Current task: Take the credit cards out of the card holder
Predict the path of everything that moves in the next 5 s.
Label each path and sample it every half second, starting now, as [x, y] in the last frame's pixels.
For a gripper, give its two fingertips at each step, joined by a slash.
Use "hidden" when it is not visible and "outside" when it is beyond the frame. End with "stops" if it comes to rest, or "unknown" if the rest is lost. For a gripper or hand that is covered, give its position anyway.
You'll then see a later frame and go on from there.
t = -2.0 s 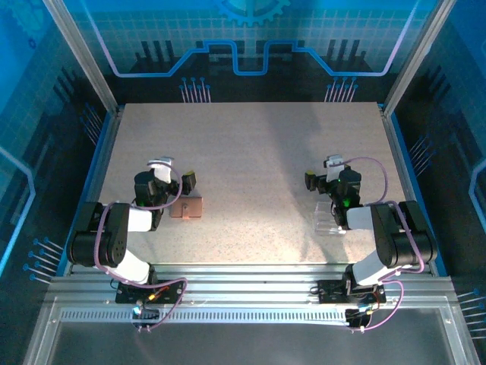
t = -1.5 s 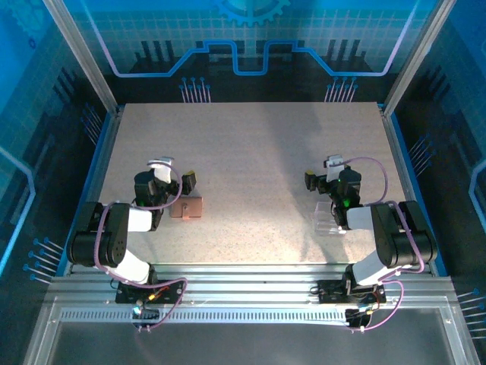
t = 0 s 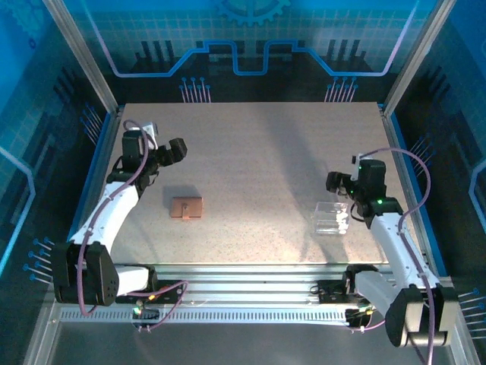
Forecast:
clear plastic box: [331, 218] [331, 218] [331, 217] [326, 214] [315, 210] [287, 190] [258, 169] [251, 167] [253, 170] stops
robot's left gripper: [157, 152]/[181, 144] [167, 154]/[190, 149] [168, 157]/[191, 152] [168, 157]/[191, 153] [169, 158]/[192, 153] [170, 160]/[193, 155] [171, 163]/[194, 157] [173, 165]/[196, 160] [174, 170]/[197, 164] [178, 183]/[200, 175] [182, 189]/[203, 180]
robot's right gripper: [333, 177]/[358, 182] [348, 202]/[359, 209] [343, 205]/[350, 210] [342, 205]/[346, 207] [334, 205]/[335, 205] [308, 191]/[308, 191] [268, 157]/[268, 157] [266, 160]/[266, 160] [266, 162]/[268, 162] [267, 155]/[271, 155] [248, 171]/[253, 171]

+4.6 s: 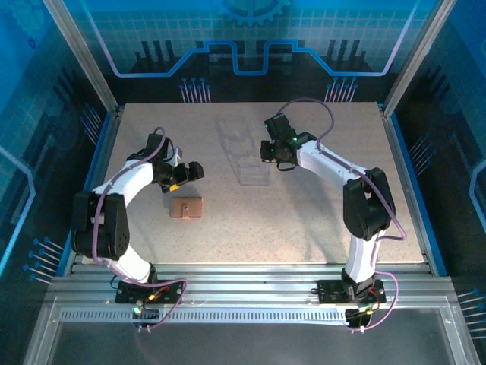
brown leather card holder: [186, 208] [194, 214] [203, 220] [213, 227] [222, 226] [227, 223] [227, 223] [231, 222] [236, 214] [240, 209] [241, 210]
robot's left gripper: [180, 185]/[201, 177] [182, 191]/[204, 182] [188, 207]/[210, 197] [203, 223]/[224, 212] [215, 226]/[228, 217] [219, 218]/[231, 210] [216, 221]/[228, 214] [221, 221]/[231, 215] [230, 208]/[239, 203] [231, 208]/[241, 202] [227, 205]/[236, 199]
robot's right gripper: [265, 154]/[269, 155] [244, 177]/[250, 177] [232, 208]/[240, 207] [236, 222]/[245, 223] [236, 230]/[244, 232] [238, 224]/[245, 226] [237, 224]/[243, 226] [238, 224]/[243, 226] [245, 214]/[250, 217] [247, 207]/[253, 209] [247, 206]/[255, 207]

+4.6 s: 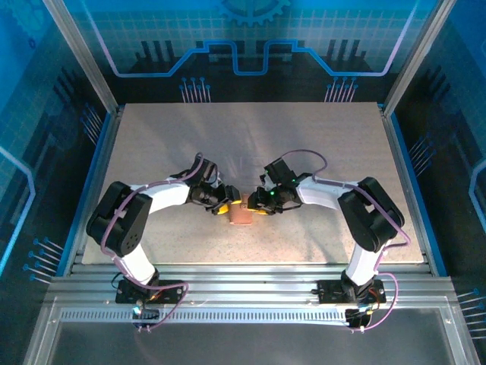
robot's left gripper: [230, 208]/[240, 201] [227, 204]/[233, 200] [229, 207]/[230, 206] [229, 209]/[229, 209] [229, 209]/[229, 209] [230, 209]/[230, 209] [231, 206]/[233, 204] [230, 205]/[238, 201] [220, 195]/[229, 190] [216, 196]/[225, 191] [229, 206]/[235, 203]
robot's right gripper: [249, 208]/[255, 210] [244, 204]/[252, 204] [242, 207]/[249, 206] [238, 208]/[246, 207] [241, 209]/[246, 208] [244, 208]/[245, 208] [250, 206]/[251, 206] [256, 204]/[257, 204] [248, 195]/[249, 195] [238, 194]/[239, 194] [245, 197]/[246, 197]

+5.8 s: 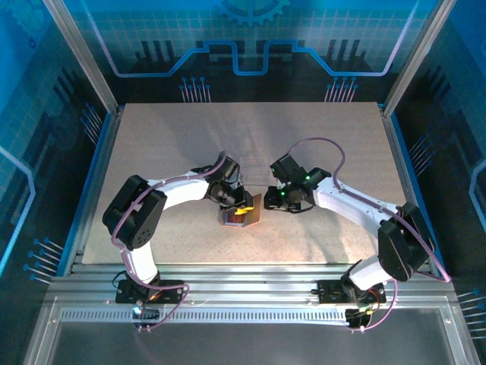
robot's left gripper: [247, 211]/[252, 209] [250, 212]/[254, 210] [250, 211]/[254, 209] [250, 210]/[254, 208] [251, 210]/[254, 209] [249, 208]/[253, 207] [243, 201]/[246, 199] [235, 209]/[238, 207] [233, 211]/[236, 209] [235, 207]/[239, 206] [234, 212]/[237, 211]
robot's right gripper: [268, 206]/[275, 206] [258, 194]/[265, 196] [247, 197]/[249, 198] [253, 198]/[256, 199] [259, 206]/[262, 207] [257, 211]/[260, 212] [257, 215]/[260, 215] [260, 218]/[262, 218] [261, 220]/[263, 220] [254, 210]/[256, 211] [256, 215]/[258, 216]

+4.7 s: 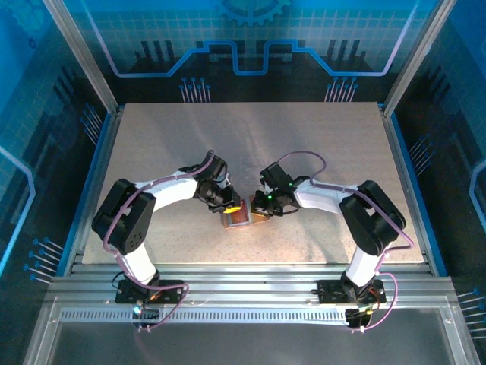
robot's right gripper: [253, 212]/[255, 212] [257, 217]/[258, 218] [253, 212]/[256, 213] [245, 204]/[247, 205] [244, 209]/[247, 210] [244, 210]/[247, 211] [244, 211]/[248, 212] stops

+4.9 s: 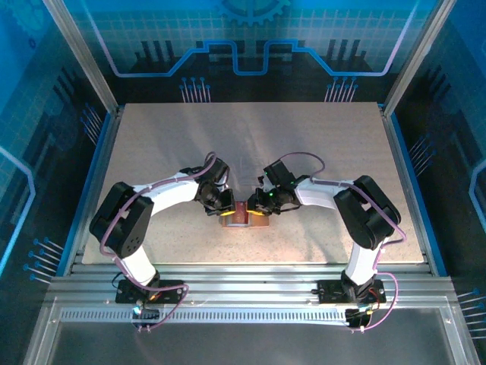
red credit card: [240, 213] [240, 213] [240, 213] [240, 213] [241, 213] [244, 212] [244, 213] [244, 213] [250, 211] stops
robot's right gripper: [248, 210]/[252, 211] [248, 210]/[252, 212] [246, 210]/[249, 212] [247, 211]/[249, 212] [248, 211]/[249, 212] [252, 210]/[253, 211] [251, 211]/[253, 213] [251, 212]/[252, 212] [257, 209]/[257, 209] [263, 208]/[263, 208] [257, 207]/[260, 208]

